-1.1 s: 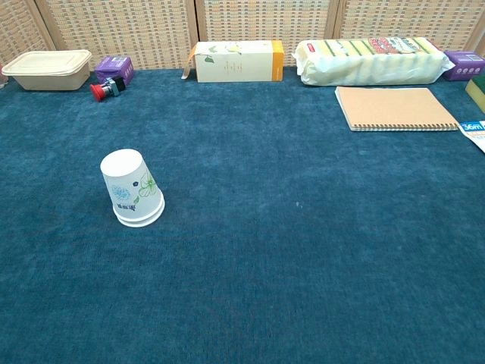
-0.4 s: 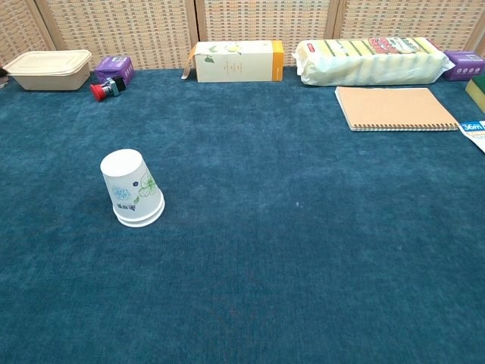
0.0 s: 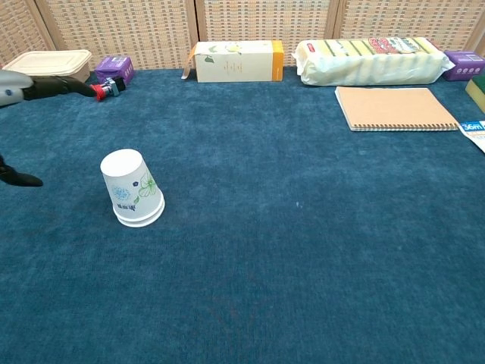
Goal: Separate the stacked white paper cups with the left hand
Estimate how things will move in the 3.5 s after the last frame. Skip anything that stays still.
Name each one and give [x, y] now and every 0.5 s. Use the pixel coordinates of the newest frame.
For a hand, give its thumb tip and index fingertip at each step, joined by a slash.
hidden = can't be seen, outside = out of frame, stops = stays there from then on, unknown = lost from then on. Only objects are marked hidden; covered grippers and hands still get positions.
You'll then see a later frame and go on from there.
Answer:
white paper cup with blue and green flowers: [132, 186] [132, 186] [132, 186] [127, 179] [92, 138] [65, 145] [84, 181] [92, 187]
left robot hand: [42, 183]/[96, 94] [99, 184]/[141, 136] [110, 187]/[145, 146] [107, 177]/[135, 146] [65, 134]/[96, 101] [39, 141]/[68, 109] [62, 178]/[92, 139] [70, 183]/[106, 129]

